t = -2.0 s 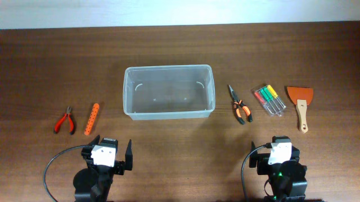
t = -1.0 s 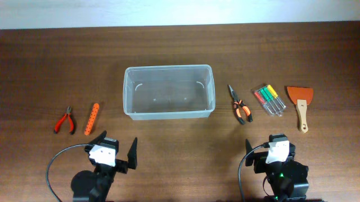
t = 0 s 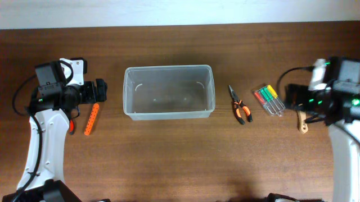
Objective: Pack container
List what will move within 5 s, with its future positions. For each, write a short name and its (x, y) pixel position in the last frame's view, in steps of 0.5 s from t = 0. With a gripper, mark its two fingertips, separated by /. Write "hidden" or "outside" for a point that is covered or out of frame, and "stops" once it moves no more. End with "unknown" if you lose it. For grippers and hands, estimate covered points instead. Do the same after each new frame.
orange scraper with wooden handle: (301, 106) (301, 106) (301, 106) (301, 106) (301, 104) (300, 95) (298, 80) (202, 62) (180, 98) (179, 89) (180, 86)
robot's right gripper: (287, 96)/(320, 102) (303, 112)/(329, 120) (296, 105)/(321, 111) (287, 107)/(311, 110) (294, 107)/(304, 109) (296, 106)/(302, 108) (294, 87)/(300, 87) (188, 75)/(191, 69) (186, 95)/(186, 90) (182, 95)/(181, 72) (242, 46)/(275, 33)

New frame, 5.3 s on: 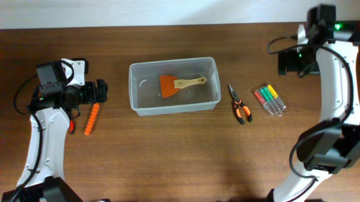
screwdriver set in clear case: (270, 100) (270, 100) (270, 100) (269, 97) (237, 91) (183, 82) (158, 85) (153, 91) stops
robot's right gripper: (281, 71)/(311, 71) (263, 102)/(284, 92) (258, 107)/(278, 98) (259, 104)/(274, 100) (251, 58)/(262, 56) (161, 72)/(169, 61) (157, 93)/(162, 81) (151, 96)/(155, 76) (200, 58)/(221, 36) (249, 92)/(269, 92) (246, 111)/(263, 110)

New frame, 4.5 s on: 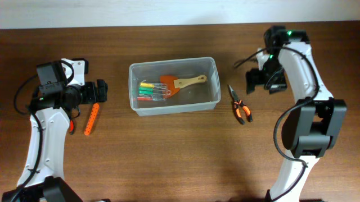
orange and black long-nose pliers: (240, 105) (240, 105) (241, 103) (242, 104) (233, 89) (202, 73) (186, 93) (187, 99) stops
robot's left gripper: (80, 88)/(106, 87) (80, 88)/(106, 87) (80, 88)/(106, 87) (80, 88)/(106, 87) (80, 88)/(106, 87) (80, 88)/(106, 87) (80, 88)/(106, 87) (80, 88)/(106, 87) (84, 94)/(110, 92) (79, 121)/(104, 120) (82, 116)/(99, 117)
robot's right gripper: (249, 92)/(269, 92) (246, 111)/(263, 110) (244, 110)/(255, 108) (246, 110)/(247, 110) (254, 99)/(254, 99) (201, 68)/(201, 68) (195, 91)/(195, 90) (187, 62)/(202, 41) (292, 49)/(321, 61) (286, 80)/(311, 93) (286, 80)/(311, 93)

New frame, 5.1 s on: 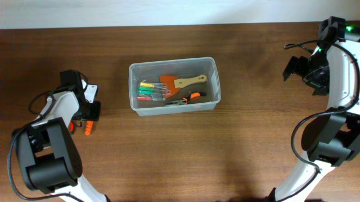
orange perforated bit holder: (91, 119) (91, 98) hidden (158, 103) stops
small red cutting pliers: (65, 121) hidden (65, 121) (65, 121) (65, 121) (65, 121) (66, 121) (67, 120) (62, 91) hidden (186, 89)
robot's left gripper: (86, 116)/(96, 117) (94, 97)/(96, 97) (161, 60)/(162, 63) (163, 99)/(163, 102) (149, 70)/(156, 85) (53, 114)/(73, 112) (70, 128)/(85, 125) (77, 123)/(78, 123) (71, 100)/(73, 100) (173, 72)/(174, 73) (179, 80)/(182, 95)

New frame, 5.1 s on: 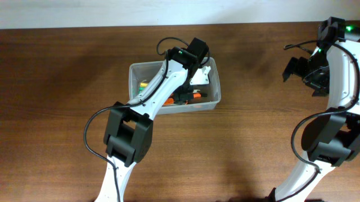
robot's left gripper: (177, 74)/(182, 97) (86, 39)/(121, 55) (22, 73)/(63, 68) (25, 72)/(65, 68) (25, 72)/(65, 68) (26, 72)/(66, 68) (26, 72)/(66, 68) (26, 72)/(66, 68) (40, 122)/(85, 121) (74, 127)/(110, 128) (96, 134)/(126, 137)
robot's right gripper: (285, 81)/(311, 94) (282, 68)/(310, 80) (271, 63)/(316, 56) (272, 65)/(317, 58) (313, 67)/outside (259, 140)/(290, 141) (254, 145)/(282, 146) stops

